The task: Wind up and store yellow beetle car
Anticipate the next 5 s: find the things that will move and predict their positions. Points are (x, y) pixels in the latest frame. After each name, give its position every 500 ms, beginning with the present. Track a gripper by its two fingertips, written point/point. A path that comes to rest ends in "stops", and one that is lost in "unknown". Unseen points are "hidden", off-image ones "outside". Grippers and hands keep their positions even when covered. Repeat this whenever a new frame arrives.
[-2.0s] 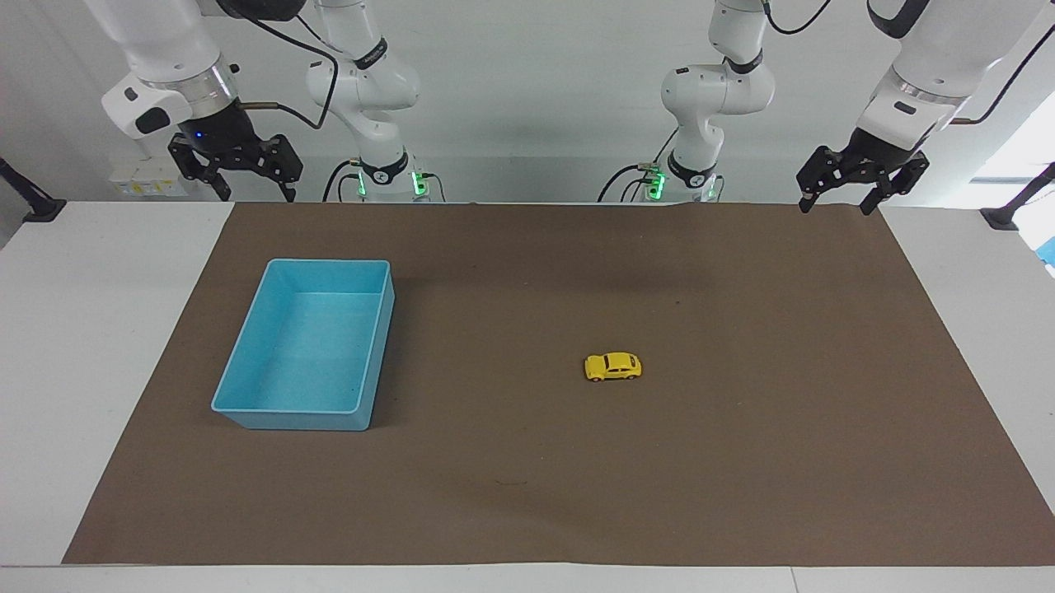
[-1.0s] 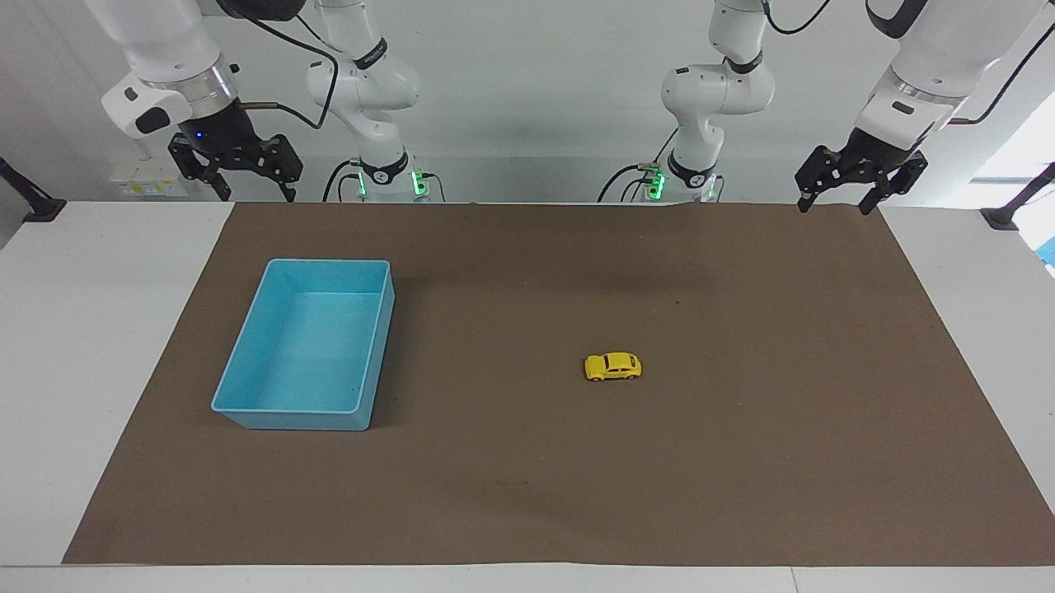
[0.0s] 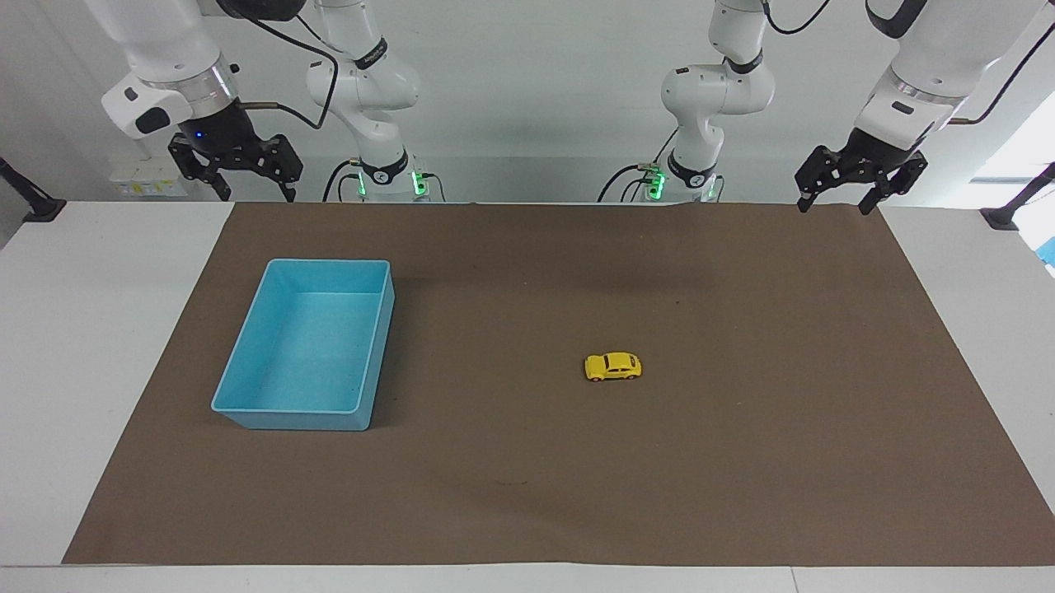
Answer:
robot's left gripper: (806, 208)/(864, 209) (807, 208)/(864, 209) (807, 209)/(863, 208) (807, 211)/(861, 206) (809, 213)/(857, 202) (811, 214)/(851, 194) (814, 218)/(842, 189) (805, 228)/(817, 190) (774, 256)/(773, 215) (742, 290)/(732, 249) (706, 318)/(695, 277)

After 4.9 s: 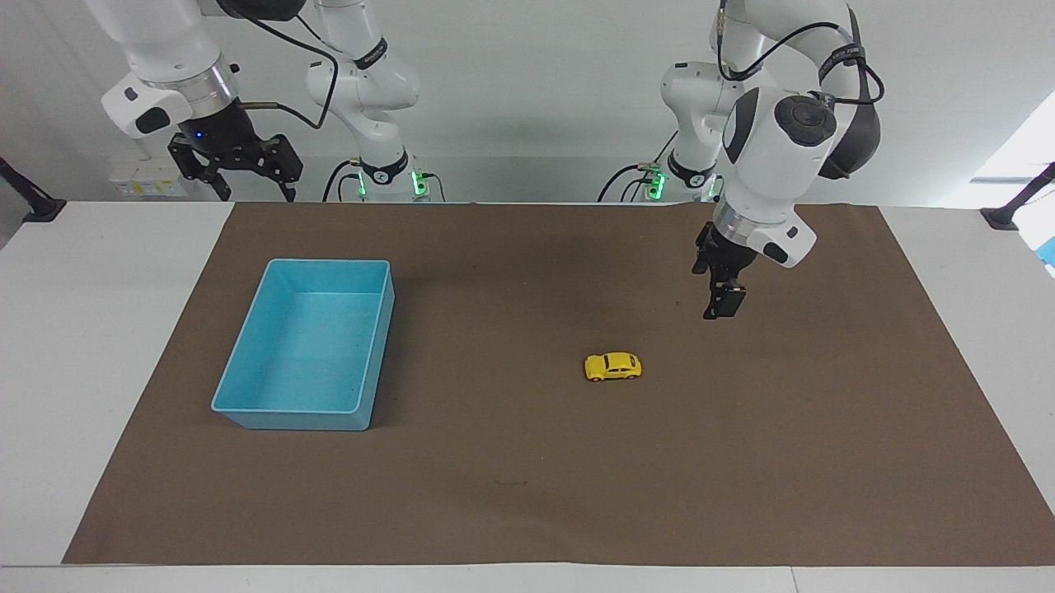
yellow beetle toy car: (613, 366) (613, 366) (613, 366) (613, 366) (611, 363) (611, 362) (623, 363) (649, 365) (673, 367) (696, 369) (689, 370)
robot's left gripper: (711, 317)/(699, 276) (652, 348)/(641, 307) (642, 371)/(626, 332) (630, 380)/(614, 342) (625, 378)/(612, 345) (620, 372)/(614, 354) (627, 374)/(622, 355) (660, 376)/(654, 358) (684, 378)/(678, 359) (711, 380)/(704, 361) (717, 386)/(707, 361)

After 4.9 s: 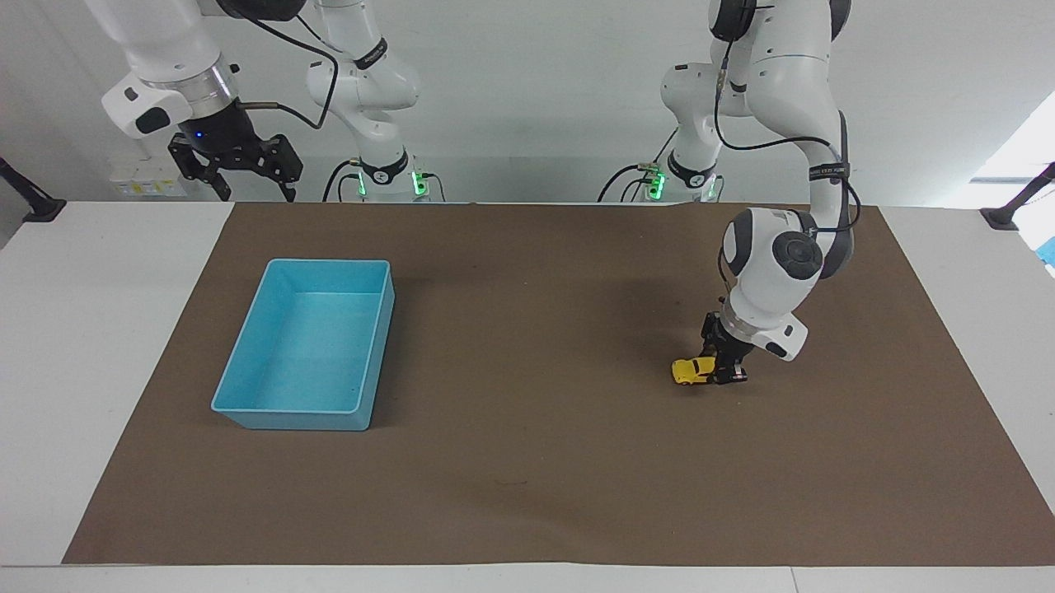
yellow beetle toy car: (701, 369) (643, 373) (486, 382) (413, 389) (407, 390) stops
robot's left gripper: (714, 381)/(707, 361) (728, 391)/(712, 351) (730, 391)/(714, 350) (729, 383)/(711, 340) (748, 346)/(725, 305) (792, 312)/(762, 271) (839, 273)/(826, 233) (850, 256)/(857, 222) (834, 240)/(869, 220) (821, 228)/(869, 217) (800, 217)/(855, 216)

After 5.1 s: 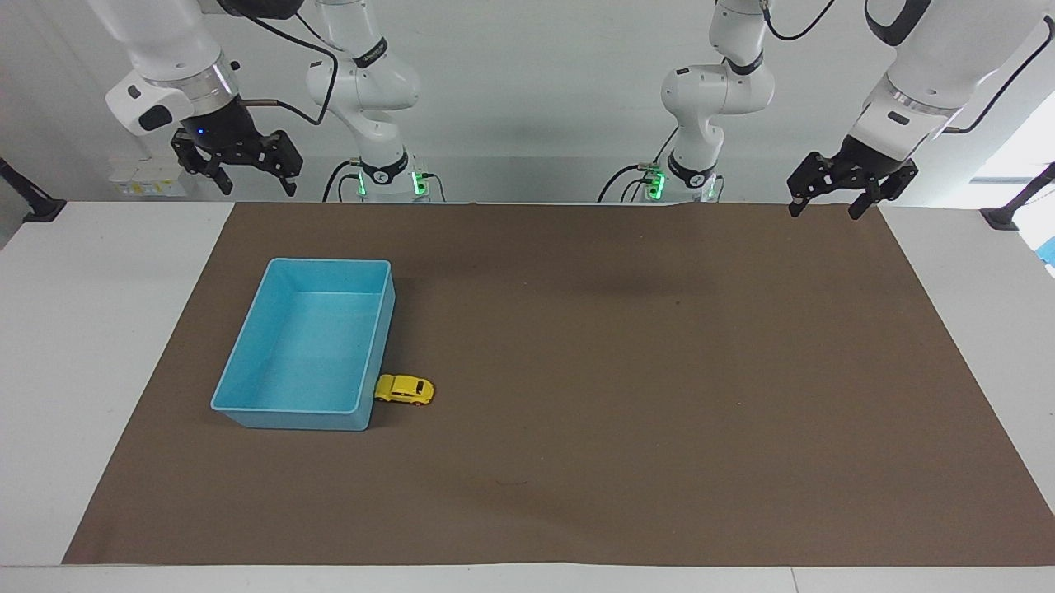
robot's right gripper: (230, 189)/(289, 191) (232, 192)/(291, 196) (247, 189)/(300, 200) (279, 197)/(318, 223) (307, 230)/(331, 267) (332, 242)/(343, 284) (364, 276)/(368, 319) (391, 313)/(391, 353) (400, 342)/(398, 381) (404, 363)/(403, 402) (406, 374)/(405, 399)

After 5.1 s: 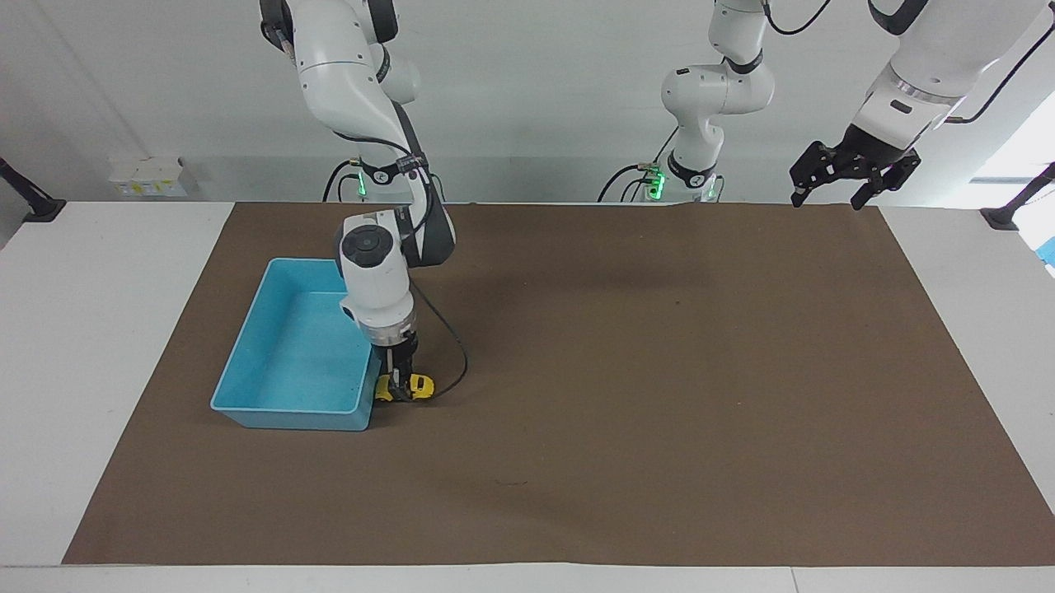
yellow beetle toy car: (404, 387) (412, 387) (412, 376) (403, 342) (390, 306) (374, 264) (355, 256) (306, 262) (269, 264) (252, 264) (261, 283)
robot's right gripper: (406, 378)/(405, 397) (414, 377)/(413, 397) (415, 366)/(415, 386) (405, 331)/(406, 351) (395, 298)/(399, 317) (369, 248)/(379, 265) (352, 244)/(370, 256) (300, 250)/(324, 258) (250, 252)/(277, 256) (239, 252)/(266, 254) (252, 270)/(279, 271)

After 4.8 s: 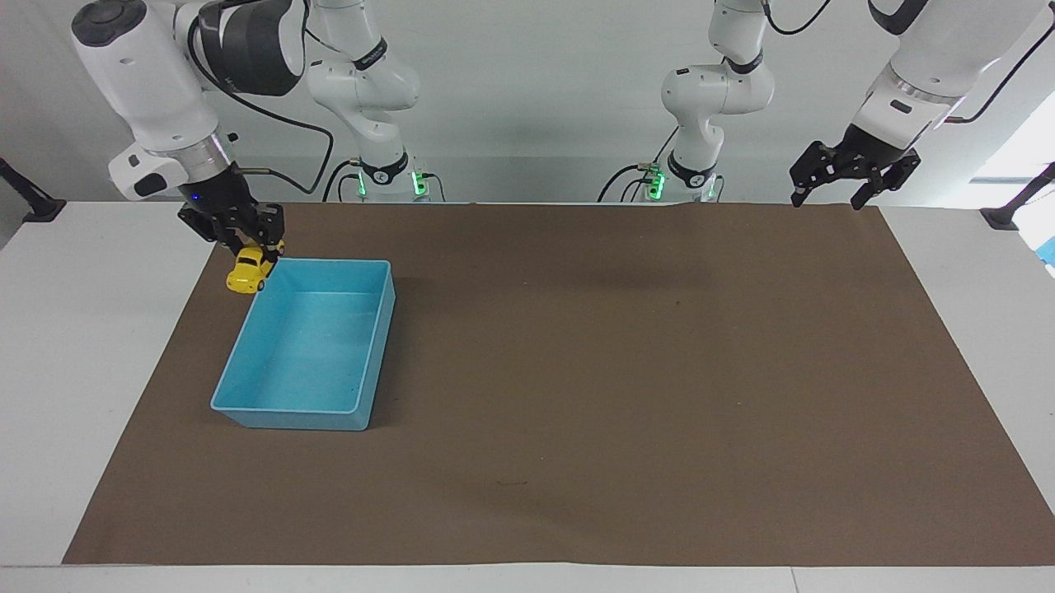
yellow beetle toy car: (252, 269) (270, 299) (284, 326) (299, 339) (312, 342) (318, 343) (330, 344) stops
robot's right gripper: (244, 256)/(271, 258) (262, 289)/(288, 290) (277, 318)/(301, 318) (290, 333)/(313, 331) (301, 334)/(323, 332) (309, 336)/(330, 334) (309, 336)/(347, 333) (288, 340)/(336, 335) (252, 331)/(306, 326) (238, 290)/(294, 289) (231, 262)/(288, 261)

